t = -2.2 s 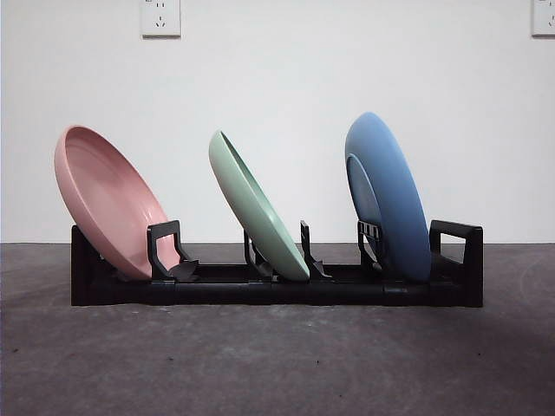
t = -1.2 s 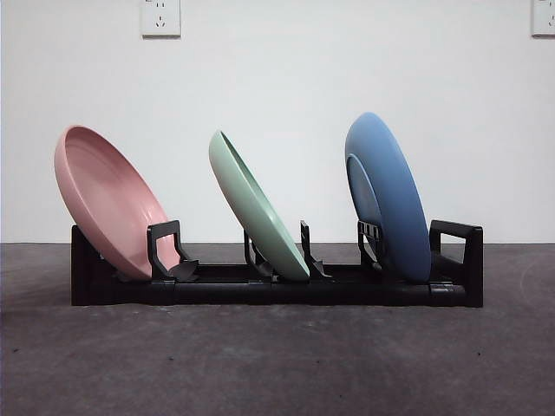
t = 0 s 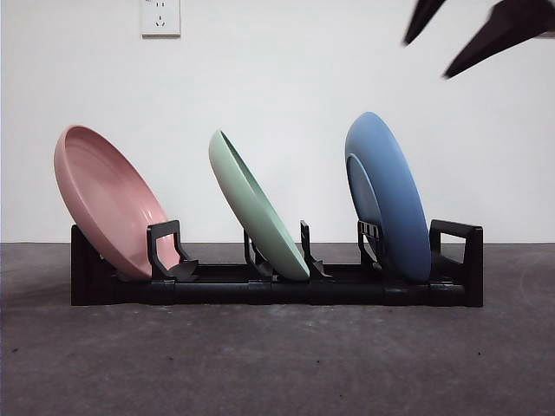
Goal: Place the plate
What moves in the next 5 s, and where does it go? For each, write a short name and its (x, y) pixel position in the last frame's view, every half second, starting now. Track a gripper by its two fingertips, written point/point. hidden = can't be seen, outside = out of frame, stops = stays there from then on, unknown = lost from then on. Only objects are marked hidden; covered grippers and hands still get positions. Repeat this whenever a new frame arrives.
blue plate: (388, 197) (387, 190) (389, 133) (390, 42) (362, 107) (266, 297) (278, 334) (274, 350) stops
left gripper: outside outside outside outside outside outside outside outside outside (26, 99)/(84, 95) (50, 138)/(80, 143)
right gripper: (405, 44)/(445, 77) (348, 119)/(373, 130) (355, 96)/(364, 94) outside (340, 64)/(357, 56) (269, 347)/(281, 328) (267, 393)/(290, 373) (219, 204)/(274, 210) (328, 94)/(380, 110) (531, 103)/(553, 113) (538, 106)/(553, 115)

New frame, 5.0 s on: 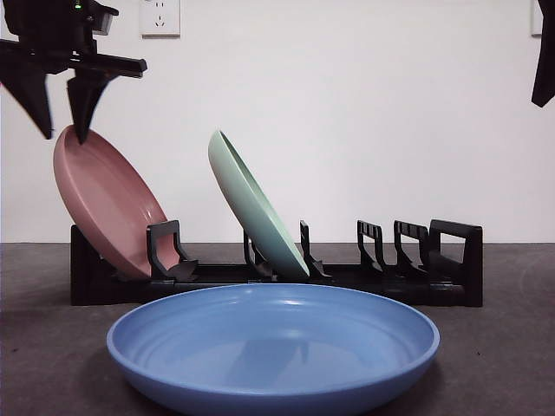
pink plate: (115, 204) (97, 127) (82, 68) (77, 72) (105, 165) (182, 277) (244, 325) (262, 329) (265, 332) stops
left gripper: (49, 138)/(82, 143) (36, 71)/(47, 74) outside outside outside (42, 267)/(56, 256) (99, 313)/(117, 305) (76, 257)/(113, 245) outside outside outside
right gripper: (538, 106)/(553, 115) (538, 106)/(553, 115) (537, 105)/(553, 115) (536, 105)/(553, 114) (536, 105)/(553, 114) (536, 105)/(553, 114) (536, 105)/(553, 114) (535, 104)/(553, 114) (504, 93)/(537, 111) (359, 73)/(399, 103) (238, 91)/(267, 113)

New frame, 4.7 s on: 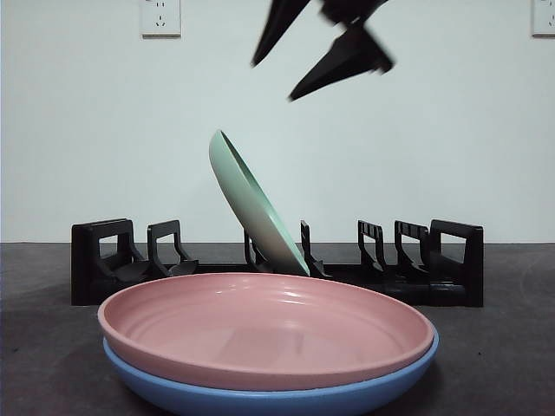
green plate: (258, 207) (258, 208) (259, 153) (289, 30) (395, 80) (262, 206) (265, 305) (265, 317) stops
right gripper: (253, 65)/(290, 99) (225, 113)/(247, 126) (207, 144)/(220, 143) outside outside (164, 173)/(186, 159) (174, 334)/(192, 308) (34, 185)/(126, 178) (398, 133)/(435, 130) (543, 103)/(553, 113) (546, 97)/(553, 108)

